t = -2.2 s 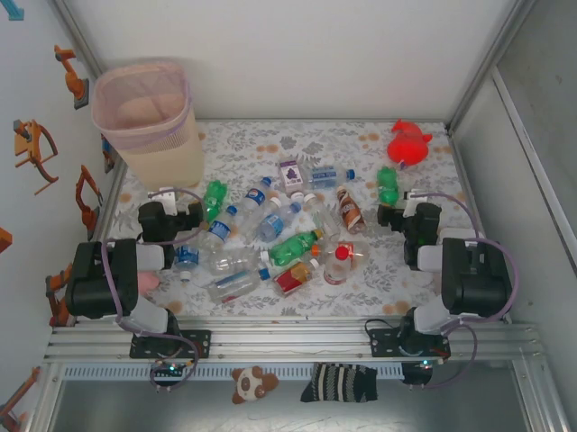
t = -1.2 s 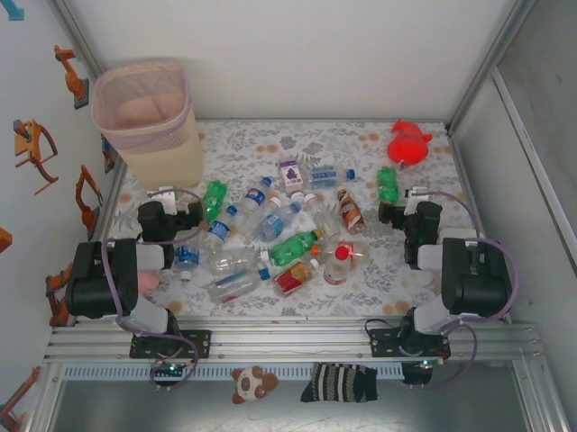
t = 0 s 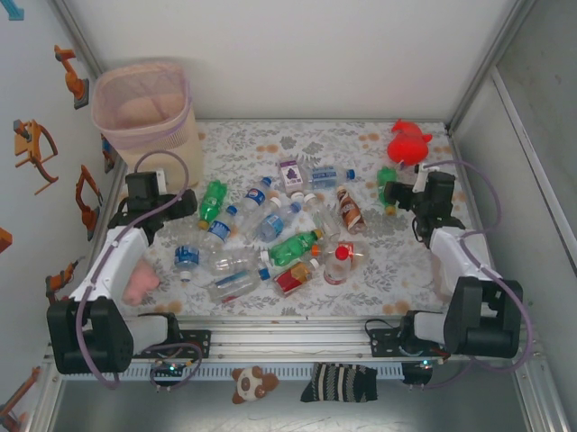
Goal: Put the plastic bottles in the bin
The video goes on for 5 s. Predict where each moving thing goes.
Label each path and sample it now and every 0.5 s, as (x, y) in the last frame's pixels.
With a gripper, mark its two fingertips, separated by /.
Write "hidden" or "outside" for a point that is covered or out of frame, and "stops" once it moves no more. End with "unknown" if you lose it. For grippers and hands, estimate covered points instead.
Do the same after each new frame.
clear bottle with blue label and white cap: (187, 254) (187, 254) (187, 254) (187, 254) (187, 254) (177, 223) (168, 192) (158, 151) (150, 93) (158, 86) (166, 100)
robot's left gripper: (157, 204)/(188, 199) (166, 231)/(192, 226) (170, 237)/(192, 233) (175, 242)/(197, 238) (178, 243)/(199, 238) (180, 242)/(198, 238) (166, 210)/(185, 207) (142, 130)/(163, 128) (132, 65)/(154, 64) (144, 66)/(164, 65) (156, 99)/(173, 98)
robot's right gripper: (391, 185)/(419, 189) (387, 188)/(415, 195) (384, 191)/(411, 198) (384, 191)/(410, 198) (383, 192)/(409, 200) (383, 193)/(409, 200) (385, 188)/(411, 195) (388, 183)/(414, 191) (390, 181)/(417, 189) (392, 183)/(419, 190) (390, 187)/(418, 194)

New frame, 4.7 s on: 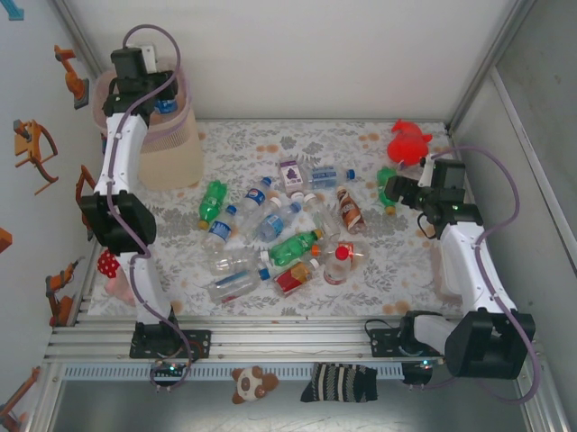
clear bottle with blue label and white cap: (165, 93) (167, 105) hidden hidden hidden hidden hidden hidden hidden hidden hidden
robot's left gripper: (152, 79)/(171, 79) (158, 111)/(175, 110) (167, 132)/(184, 130) (162, 131)/(185, 129) (145, 102)/(172, 101) (171, 118)/(198, 121) (196, 157)/(220, 164) (203, 184)/(223, 191) (202, 194)/(222, 199) (206, 201)/(226, 205) (207, 202)/(225, 206)
robot's right gripper: (391, 185)/(419, 192) (389, 188)/(416, 195) (383, 193)/(410, 200) (379, 194)/(405, 201) (380, 192)/(407, 199) (382, 194)/(409, 200) (384, 195)/(412, 200) stops

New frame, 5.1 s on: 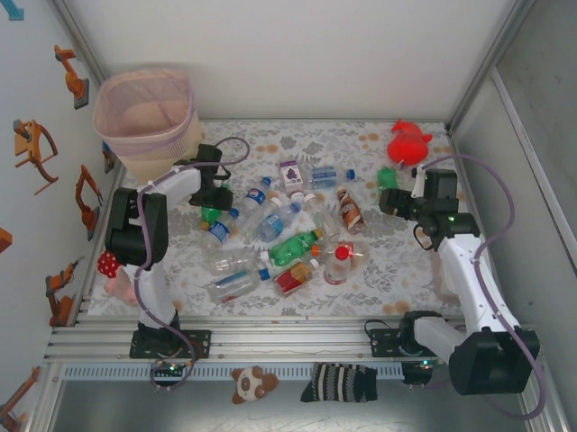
green plastic bottle: (213, 204) (212, 174) (188, 126) (166, 90) (152, 100) (158, 114) hidden hidden hidden hidden hidden
robot's left gripper: (207, 202)/(225, 206) (204, 169)/(224, 173) (197, 125)/(219, 129) (148, 80)/(174, 81) (134, 95)/(157, 93) (151, 121)/(170, 119) (155, 134)/(175, 132) (153, 133)/(176, 130) (153, 126)/(176, 123) (150, 94)/(176, 94) (191, 133)/(215, 140)

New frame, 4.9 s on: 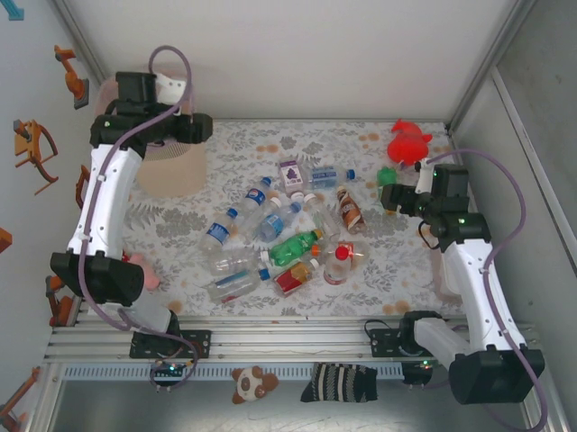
robot's left gripper: (184, 120)/(208, 125) (200, 180)/(222, 187) (203, 217)/(224, 225) (208, 230)/(230, 238) (210, 232)/(229, 238) (210, 232)/(227, 238) (206, 203)/(225, 209) (205, 221)/(227, 228) (208, 231)/(228, 237) (210, 230)/(226, 235) (203, 208)/(222, 212)

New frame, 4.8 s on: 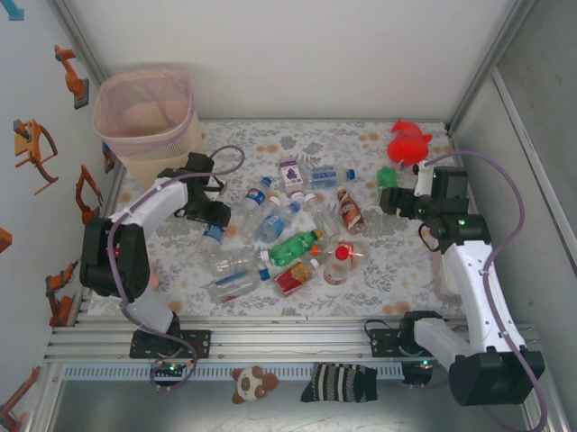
clear bottle with blue label and blue cap: (213, 234) (213, 233) (214, 233) (212, 219) (189, 177) (150, 122) (125, 96) (117, 101) (126, 114) (132, 119) hidden
robot's left gripper: (207, 218)/(224, 222) (202, 220)/(224, 225) (207, 235)/(225, 239) (208, 231)/(222, 235) (197, 178)/(214, 182) (148, 118)/(169, 122) (117, 94)/(138, 98) (104, 101)/(125, 104) (123, 124)/(141, 126) (128, 133)/(149, 134) (129, 131)/(153, 132)

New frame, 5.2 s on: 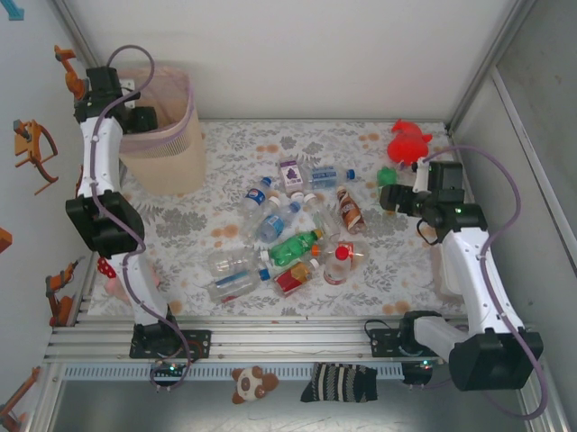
green plastic bottle: (388, 189) (388, 189) (387, 189) (383, 176) (380, 163) (362, 164) (324, 188) (300, 204) (296, 211) (292, 215) (289, 214)
robot's left gripper: (126, 122)/(151, 122) (138, 108)/(163, 108) (184, 144)/(206, 144) (192, 161)/(213, 160) (192, 159)/(212, 158) (196, 159)/(216, 161) (232, 164)/(251, 173) (270, 192)/(284, 210) (282, 208)/(293, 226) (287, 215)/(295, 229) (288, 217)/(294, 229)
robot's right gripper: (385, 195)/(414, 199) (381, 202)/(403, 207) (383, 209)/(399, 211) (383, 210)/(393, 211) (388, 201)/(397, 201) (363, 182)/(371, 176) (334, 197)/(333, 187) (324, 192)/(321, 183) (319, 199)/(314, 190) stops

